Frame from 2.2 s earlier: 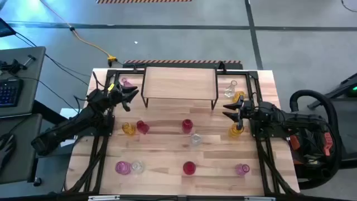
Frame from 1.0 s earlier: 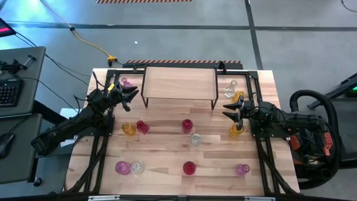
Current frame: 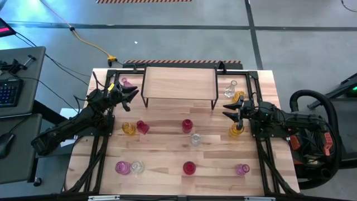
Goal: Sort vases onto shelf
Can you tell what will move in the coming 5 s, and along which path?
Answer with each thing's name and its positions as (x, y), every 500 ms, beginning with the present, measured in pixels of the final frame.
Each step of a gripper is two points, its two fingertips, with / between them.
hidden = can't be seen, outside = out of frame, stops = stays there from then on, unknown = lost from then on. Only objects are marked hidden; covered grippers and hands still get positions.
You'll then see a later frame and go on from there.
robot's right gripper: (222, 112)/(223, 107) (222, 112)/(223, 107) (222, 112)/(223, 107) (223, 112)/(223, 107) (232, 91)/(232, 89) (248, 70)/(250, 68) (242, 62)/(248, 59) (238, 73)/(243, 70) (236, 75)/(241, 72) (235, 83)/(240, 80) (234, 82)/(238, 80)

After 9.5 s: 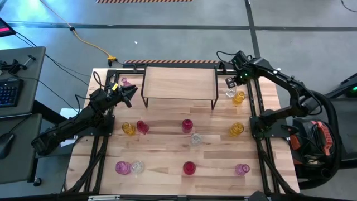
clear faceted glass vase: (231, 89) (234, 85) (234, 81) (234, 78) (231, 69) (220, 67) (214, 69) (209, 73) (206, 74) stops
robot's right gripper: (238, 83)/(238, 83) (238, 77)/(238, 77) (238, 79)/(238, 79) (237, 73)/(237, 73) (235, 63)/(235, 63) (223, 60)/(223, 60) (212, 65)/(212, 65) (210, 65)/(210, 65) stops

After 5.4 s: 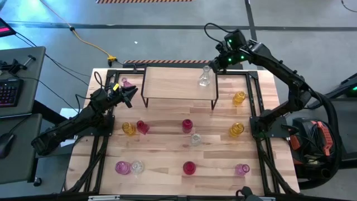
robot's right gripper: (209, 66)/(209, 66) (210, 65)/(210, 65) (209, 67)/(209, 67) (212, 77)/(212, 77) (207, 81)/(207, 81) (200, 83)/(200, 83) (203, 78)/(203, 78) (204, 76)/(204, 76) (204, 76)/(204, 76) (199, 80)/(199, 80) (194, 84)/(194, 84)

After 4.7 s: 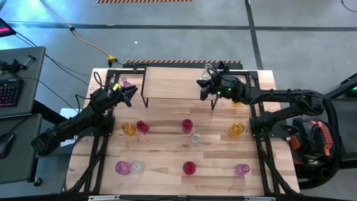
robot's left gripper: (136, 86)/(138, 88) (139, 96)/(138, 98) (131, 92)/(130, 96) (136, 94)/(134, 97) (144, 97)/(143, 100) (152, 101)/(151, 104) (158, 95)/(157, 98) stops
robot's right gripper: (196, 81)/(196, 81) (195, 84)/(195, 84) (195, 84)/(195, 84) (195, 84)/(195, 84) (193, 88)/(193, 88) (189, 104)/(190, 102) (194, 118)/(195, 112) (191, 123)/(192, 117) (188, 126)/(189, 119) stops

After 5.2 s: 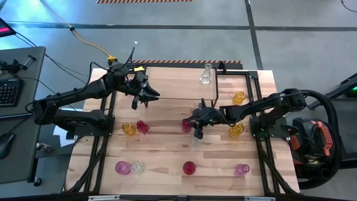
dark pink glass vase: (187, 126) (185, 126) (185, 126) (185, 126) (185, 126) (185, 126) (185, 126) (184, 124) (184, 123) (182, 110) (181, 100)
robot's right gripper: (187, 124)/(187, 120) (187, 123)/(187, 121) (187, 125)/(188, 121) (187, 126)/(188, 120) (184, 127)/(185, 120) (183, 124)/(185, 118) (183, 124)/(184, 120) (183, 122)/(184, 119) (183, 120)/(184, 117) (182, 107)/(183, 104) (182, 92)/(184, 89)

